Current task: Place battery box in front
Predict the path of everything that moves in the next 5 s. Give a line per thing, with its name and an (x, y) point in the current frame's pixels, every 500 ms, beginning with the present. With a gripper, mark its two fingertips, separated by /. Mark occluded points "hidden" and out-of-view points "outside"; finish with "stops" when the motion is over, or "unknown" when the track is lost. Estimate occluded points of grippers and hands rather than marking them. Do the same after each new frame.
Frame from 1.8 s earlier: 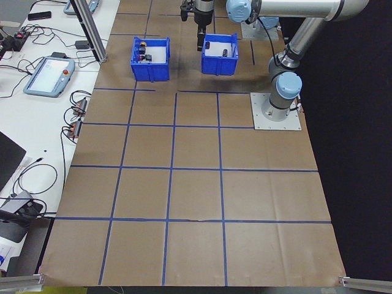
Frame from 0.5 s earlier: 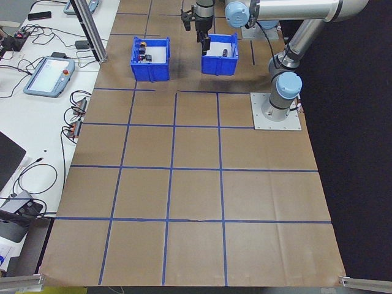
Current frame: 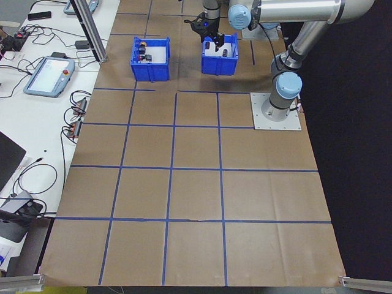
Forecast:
blue bin with push buttons: (151, 59) (151, 59) (151, 59) (151, 59) (151, 59) (151, 59) (149, 51) (145, 35) (143, 19) (149, 9) (163, 5)
blue bin with batteries: (219, 54) (219, 54) (219, 54) (219, 54) (219, 54) (219, 54) (219, 54) (217, 54) (208, 57) (186, 56) (164, 51)
left gripper: outside outside outside (157, 43)/(175, 43) (159, 49)/(173, 49) (161, 55)/(171, 54) (161, 47)/(166, 47) (157, 31)/(161, 31) (155, 15)/(159, 15) (156, 8)/(159, 8) outside
right gripper: (217, 51)/(203, 42) (226, 48)/(212, 41) (236, 45)/(221, 41) (245, 42)/(229, 40) (241, 46)/(228, 44) (236, 49)/(226, 48) (233, 51)/(228, 49) (232, 50)/(228, 49) (225, 52)/(222, 50) (205, 49)/(202, 48) (183, 44)/(180, 43)

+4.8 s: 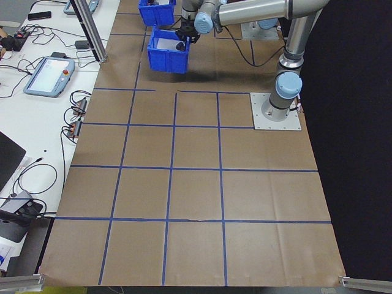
blue bin with push buttons: (157, 6) (173, 4) (188, 2) (193, 9) (198, 16) (199, 25) (203, 37) (204, 43) (205, 46) (205, 49) (205, 50)
blue bin with batteries: (168, 51) (158, 51) (148, 52) (149, 55) (151, 58) stops
left gripper: outside outside outside outside outside (213, 20)/(216, 20) (216, 32)/(219, 32) (215, 36)/(221, 37) (213, 38)/(223, 38) (211, 39)/(224, 40) outside
right gripper: (187, 43)/(184, 42) (176, 44)/(173, 43) (166, 45)/(163, 43) (168, 45)/(159, 42) (170, 43)/(155, 40) (171, 34)/(155, 30) (165, 32)/(162, 27) (164, 31)/(164, 25) (166, 30)/(166, 25) (167, 30)/(167, 24) (175, 30)/(175, 24)

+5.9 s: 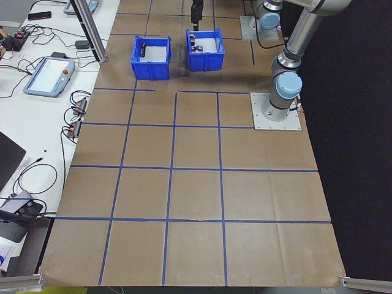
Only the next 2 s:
right gripper: (196, 31)/(196, 25) (202, 40)/(202, 33) (200, 40)/(200, 34) (197, 40)/(197, 34) (194, 40)/(194, 34)

